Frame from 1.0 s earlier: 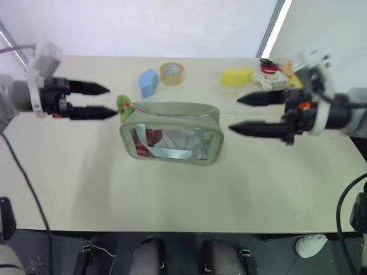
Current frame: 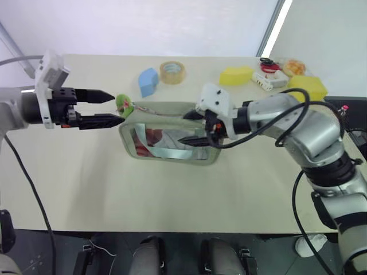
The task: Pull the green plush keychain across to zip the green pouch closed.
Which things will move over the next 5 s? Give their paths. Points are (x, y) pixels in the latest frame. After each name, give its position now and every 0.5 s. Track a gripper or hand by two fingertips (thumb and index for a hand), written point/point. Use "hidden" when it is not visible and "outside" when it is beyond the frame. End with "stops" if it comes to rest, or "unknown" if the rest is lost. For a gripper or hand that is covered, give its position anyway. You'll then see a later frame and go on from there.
green pouch: (171, 133) (170, 126) (173, 119) (177, 110) (177, 115) (178, 113) (183, 114) (186, 115) (184, 115) stops
green plush keychain: (124, 106) (125, 98) (130, 92) (136, 84) (137, 89) (138, 85) (144, 86) (147, 87) (148, 87) (152, 82) (170, 76)
left gripper: (115, 98)/(126, 120) (115, 98)/(126, 120) (115, 97)/(126, 118) (116, 95)/(127, 116) (116, 95)/(127, 116) (100, 85)/(114, 104) (116, 83)/(131, 98) (131, 80)/(146, 90) (139, 81)/(150, 89) (150, 80)/(152, 83) (162, 65)/(168, 75)
right gripper: (183, 117)/(177, 140) (182, 109)/(178, 115) (183, 102)/(180, 107) (187, 93)/(184, 100) (188, 111)/(184, 122) (213, 103)/(210, 121) (216, 109)/(212, 120) (217, 113)/(214, 119) (216, 113)/(213, 120) (215, 112)/(211, 119) (213, 111)/(210, 117)
human hand: outside (353, 115)/(348, 119) (348, 112)/(344, 116) (366, 124)/(363, 128) outside (362, 112)/(358, 115) (358, 115)/(353, 118) (360, 121)/(355, 124) outside (358, 117)/(353, 121) (352, 116)/(347, 121)

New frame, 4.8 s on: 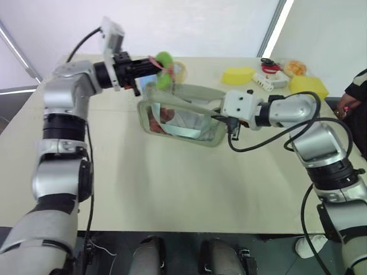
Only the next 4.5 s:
green plush keychain: (165, 70) (179, 85) (182, 87) (184, 87) (184, 86) (185, 86) (214, 78) (259, 81) (232, 128) (231, 126)
left gripper: (161, 65)/(162, 69) (164, 65)/(176, 84) (144, 93)/(154, 114) (148, 103)/(151, 109) (151, 105)/(152, 107) (151, 105)/(153, 108) (151, 106)/(152, 108) (150, 108)/(151, 110) (150, 108)/(151, 110) (120, 98)/(134, 113)
right gripper: (214, 111)/(210, 117) (212, 111)/(209, 117) (212, 110)/(209, 116) (212, 109)/(208, 115) (202, 84)/(197, 102) (191, 82)/(187, 95) (216, 78)/(212, 82) (260, 84)/(258, 87) (229, 125)/(227, 128) (251, 99)/(234, 117)
human hand: (345, 113)/(340, 118) (361, 122)/(357, 126) (366, 127)/(363, 131) (352, 117)/(346, 121) (356, 120)/(351, 124) (364, 128)/(360, 131) outside outside (365, 126)/(362, 131) (362, 109)/(357, 112)

